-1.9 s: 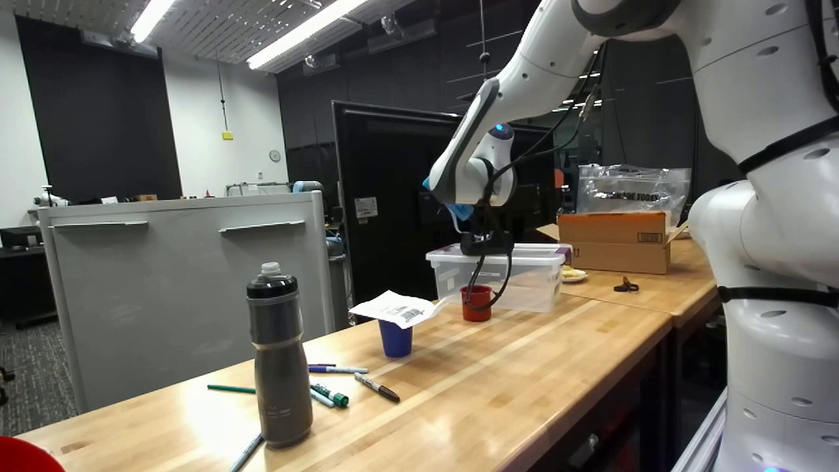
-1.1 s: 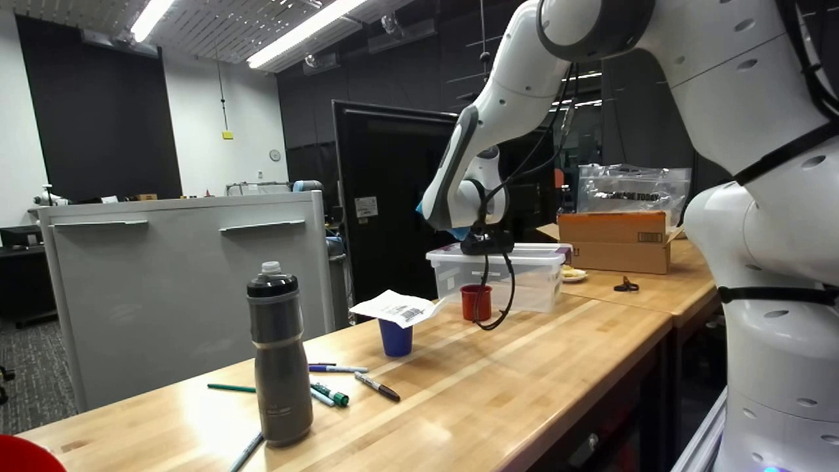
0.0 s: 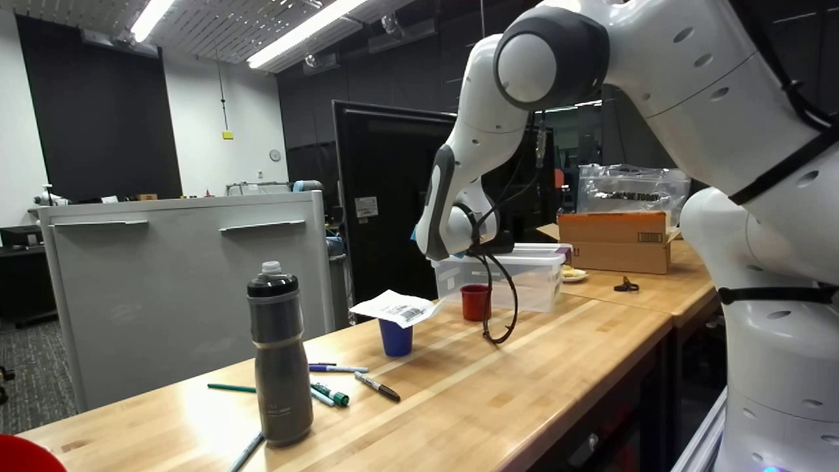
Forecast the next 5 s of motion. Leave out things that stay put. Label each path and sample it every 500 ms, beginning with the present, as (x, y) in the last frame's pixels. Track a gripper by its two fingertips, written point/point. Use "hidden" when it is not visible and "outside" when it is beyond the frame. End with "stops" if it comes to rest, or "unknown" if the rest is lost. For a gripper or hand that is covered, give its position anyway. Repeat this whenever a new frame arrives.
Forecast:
gripper: (435, 240)/(435, 240) (430, 245)/(429, 245) (429, 249)/(428, 249) (431, 254)/(431, 254) (434, 258)/(434, 258) (433, 258)/(433, 258) (432, 259)/(432, 259) (433, 262)/(432, 262) stops

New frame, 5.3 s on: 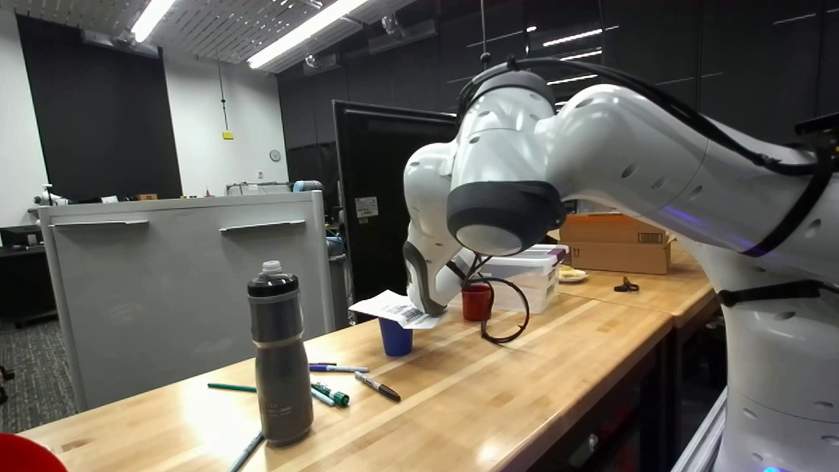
white paper with barcode label: (400, 309) (402, 311) (402, 311) (401, 312) (402, 310) (405, 312) (418, 329) (427, 341) stops

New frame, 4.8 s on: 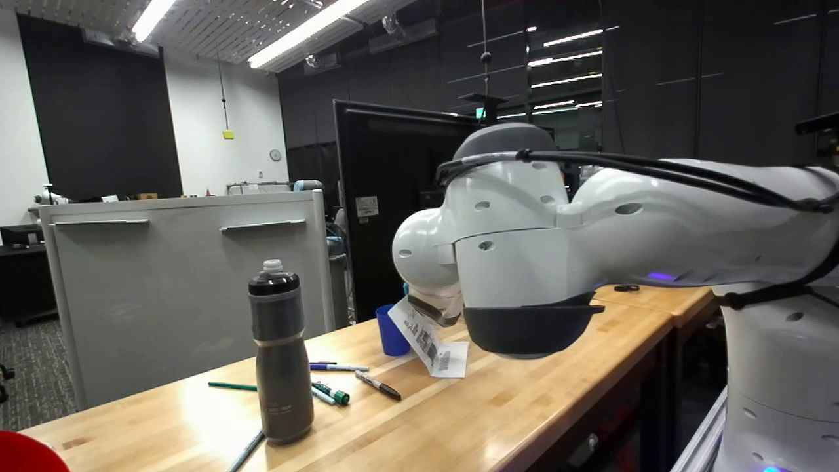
clear plastic storage box: hidden hidden hidden (482, 280) (478, 280) (468, 282) (460, 284) (457, 285) stops
gripper: (429, 258)/(428, 258) (419, 252)/(419, 252) (415, 247)/(414, 247) (417, 249)/(416, 249) (419, 240)/(419, 240) (408, 226)/(408, 226) (404, 218)/(404, 218) (404, 217)/(404, 217) (399, 225)/(399, 225) (397, 249)/(397, 249) (393, 260)/(393, 260)

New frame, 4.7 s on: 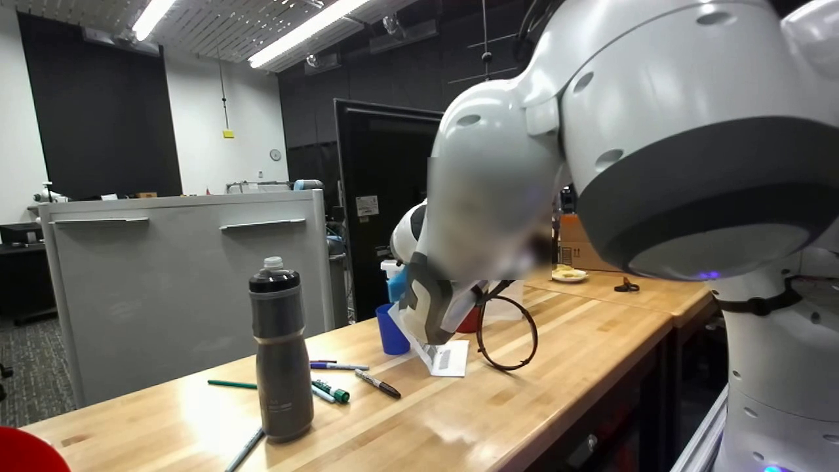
white paper with barcode label: (427, 341) (427, 341) (426, 343) (425, 345) (424, 348) (425, 357) (427, 363) stops
red mug: (464, 315) hidden hidden hidden hidden hidden hidden hidden (459, 332) (459, 332) hidden
clear plastic storage box: (455, 286) (448, 287) (442, 289) (437, 290) (432, 291) stops
gripper: (398, 256)/(398, 256) (386, 269)/(386, 269) (395, 284)/(394, 284) (403, 295)/(403, 295) (405, 307)/(404, 307) (404, 313)/(403, 313) (393, 298)/(393, 298) (387, 275)/(387, 275) (386, 262)/(385, 262) (384, 262)/(383, 263) (395, 289)/(395, 289)

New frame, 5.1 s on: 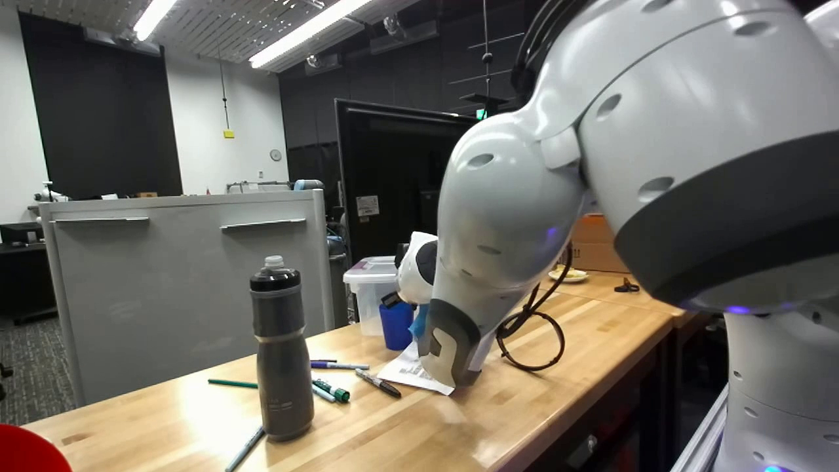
gripper: (402, 295)/(402, 295) (409, 290)/(409, 290) (431, 297)/(431, 298) (437, 313)/(436, 314) (436, 326)/(436, 326) (446, 326)/(446, 327) (456, 327)/(456, 327) (461, 336)/(461, 336) (456, 346)/(456, 347) (435, 328)/(435, 329) (416, 269)/(407, 274)

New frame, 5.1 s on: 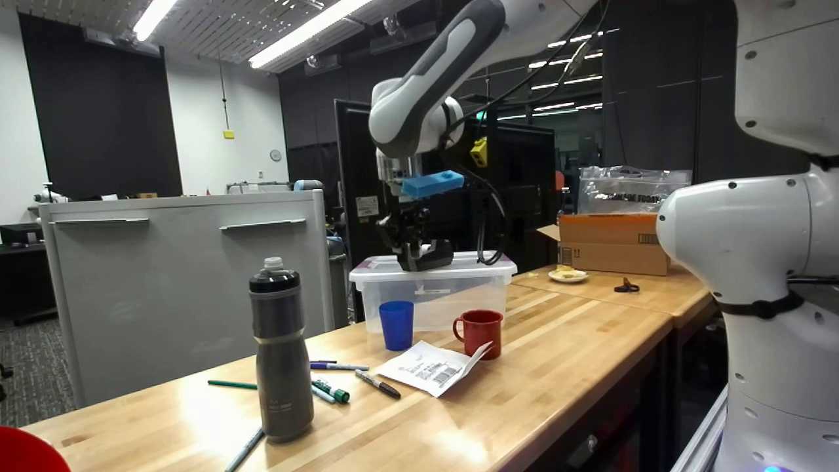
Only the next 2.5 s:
gripper: (414, 259)/(403, 264) (412, 185)/(382, 185) (413, 175)/(380, 172) stops

